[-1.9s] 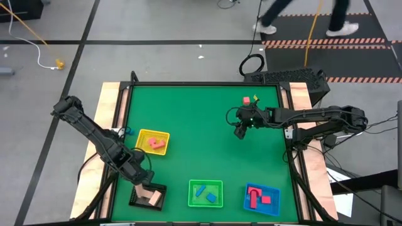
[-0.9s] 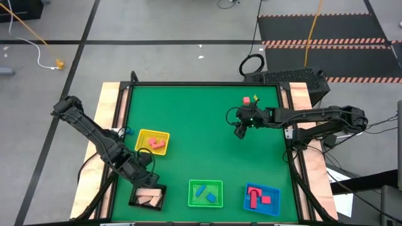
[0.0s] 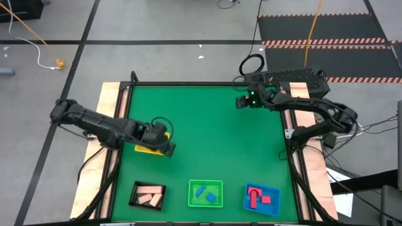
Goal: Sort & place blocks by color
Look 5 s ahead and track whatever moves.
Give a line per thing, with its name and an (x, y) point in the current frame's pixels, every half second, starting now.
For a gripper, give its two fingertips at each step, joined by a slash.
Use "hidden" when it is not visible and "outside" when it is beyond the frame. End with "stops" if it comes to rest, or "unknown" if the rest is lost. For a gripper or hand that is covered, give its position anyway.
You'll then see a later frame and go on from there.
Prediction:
pink cube: hidden (246, 100) (246, 100) hidden hidden (220, 89) (215, 94) (212, 95) (210, 97) stops
robot's left gripper: (166, 146)/(170, 148) (177, 135)/(181, 137) (177, 122)/(181, 125) (183, 106)/(186, 108) (186, 98)/(189, 101) (195, 95)/(197, 101) (201, 96)/(204, 108) (204, 89)/(209, 102) (208, 89)/(213, 103) (208, 91)/(212, 102) (210, 95)/(212, 101)
robot's right gripper: (239, 100)/(245, 100) (240, 99)/(249, 98) (240, 99)/(249, 99) (240, 100)/(246, 99) (233, 99)/(237, 100) (218, 87)/(218, 89) (214, 93)/(213, 95) (210, 93)/(209, 93) (209, 96)/(208, 97) stops

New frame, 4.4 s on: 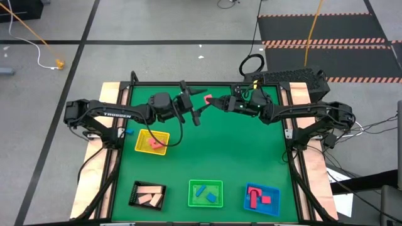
pink cube: (208, 99) (208, 98) (199, 103) (181, 113) hidden hidden hidden (155, 139) stops
robot's left gripper: (208, 90)/(213, 102) (210, 95)/(212, 101) (206, 96)/(209, 102) (173, 118)/(176, 123) (152, 137)/(156, 140) (152, 138)/(159, 143) (151, 139)/(158, 144) (157, 130)/(162, 134) (130, 123)/(136, 127) (124, 128)/(130, 131) (130, 130)/(137, 130)
robot's right gripper: (207, 99)/(206, 99) (207, 99)/(206, 99) (215, 92)/(213, 92) (220, 96)/(222, 96) (221, 99)/(224, 100) (221, 94)/(222, 94) stops

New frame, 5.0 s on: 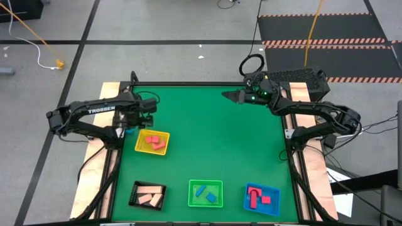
robot's left gripper: (130, 130)/(137, 130) (137, 126)/(143, 123) (135, 136)/(140, 130) (129, 138)/(133, 132) (128, 137)/(132, 131) (128, 134)/(132, 129) (129, 135)/(133, 129) (127, 136)/(131, 130) (126, 135)/(129, 130) (130, 128)/(131, 127) (158, 103)/(159, 103)
robot's right gripper: (222, 93)/(223, 93) (227, 84)/(229, 82) (231, 78)/(234, 77) (231, 78)/(234, 76) (231, 78)/(234, 76) (231, 78)/(234, 76) (231, 78)/(234, 76) (231, 80)/(234, 77) (234, 76)/(238, 75) (237, 73)/(240, 72) (237, 73)/(240, 72)

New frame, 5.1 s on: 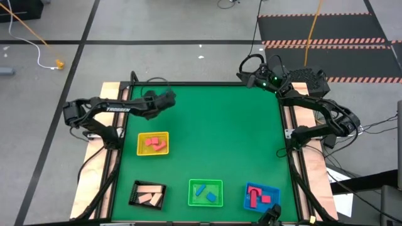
small blue block: hidden (193, 89) (200, 101) (204, 114) (204, 121) (204, 121) (204, 121) (204, 120) (204, 119) (205, 117) (209, 122)
robot's left gripper: (165, 99)/(165, 99) (192, 90)/(192, 89) (201, 106)/(201, 106) (204, 119)/(204, 119) (205, 126)/(205, 126) (205, 127)/(205, 127) (205, 127)/(205, 127) (205, 126)/(205, 126) (205, 126)/(205, 126) (205, 126)/(206, 126) (203, 137)/(204, 138)
robot's right gripper: (237, 73)/(240, 72) (236, 73)/(237, 76) (224, 87)/(225, 91) (214, 107)/(215, 108) (206, 121)/(207, 120) (205, 120)/(206, 118) (201, 119)/(202, 115) (199, 120)/(201, 116) (200, 118)/(200, 117) stops

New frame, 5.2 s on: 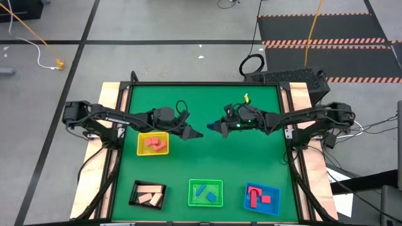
small blue block: (211, 126) (215, 148) (215, 185) (207, 196) (206, 186) (207, 187) stops
robot's left gripper: (203, 136)/(203, 136) (205, 108)/(205, 108) (205, 104)/(205, 104) (207, 117)/(207, 117) (208, 129)/(208, 129) (208, 129)/(208, 129) (204, 122)/(204, 122) (167, 106)/(167, 106) (153, 105)/(153, 106) (158, 110)/(158, 111) (164, 114)/(164, 114)
robot's right gripper: (207, 126)/(207, 125) (212, 151)/(212, 149) (212, 188)/(212, 186) (204, 199)/(203, 197) (203, 188)/(203, 185) (204, 188)/(204, 182) (214, 176)/(214, 167) (232, 159)/(231, 149) (238, 152)/(236, 145) (243, 152)/(240, 145) (243, 150)/(241, 143)

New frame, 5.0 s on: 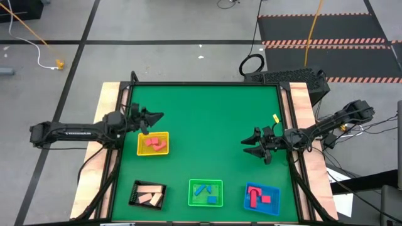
robot's right gripper: (243, 150)/(241, 143) (243, 150)/(241, 143) (243, 150)/(241, 143) (242, 147)/(241, 140) (241, 141)/(242, 135) stops

